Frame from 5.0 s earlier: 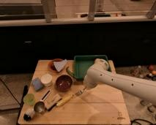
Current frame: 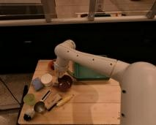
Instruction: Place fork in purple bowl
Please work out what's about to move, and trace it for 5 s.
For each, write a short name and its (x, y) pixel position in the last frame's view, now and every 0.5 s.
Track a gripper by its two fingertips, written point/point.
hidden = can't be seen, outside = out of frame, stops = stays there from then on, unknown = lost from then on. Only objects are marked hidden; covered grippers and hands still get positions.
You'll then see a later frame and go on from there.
silver fork: (58, 80) (58, 80) (59, 80) (60, 80) (60, 80) (61, 81) (61, 81) (62, 81) (63, 81) stops
robot's right gripper: (59, 78)/(58, 78) (59, 79)/(58, 78) (59, 80)/(58, 80) (59, 82)/(58, 81) (59, 82)/(58, 82) (60, 82)/(59, 82) (60, 82)/(59, 81) (61, 81)/(60, 81) (63, 81)/(62, 80) (64, 80)/(63, 80) (65, 79)/(64, 79)

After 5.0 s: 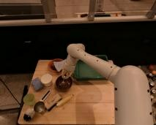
silver fork: (64, 81) (64, 81) (64, 81) (64, 81) (65, 80) (65, 80) (65, 80) (65, 80) (65, 80) (66, 80) (67, 80)
robot's right gripper: (65, 79)/(64, 79) (65, 79)/(64, 79) (66, 78)/(65, 78) (66, 78)/(65, 77) (67, 78)/(65, 77) (67, 78)/(65, 77) (67, 78)/(65, 77) (68, 78)/(65, 77) (68, 78)/(65, 77) (72, 80)/(60, 75) (73, 80)/(59, 74)

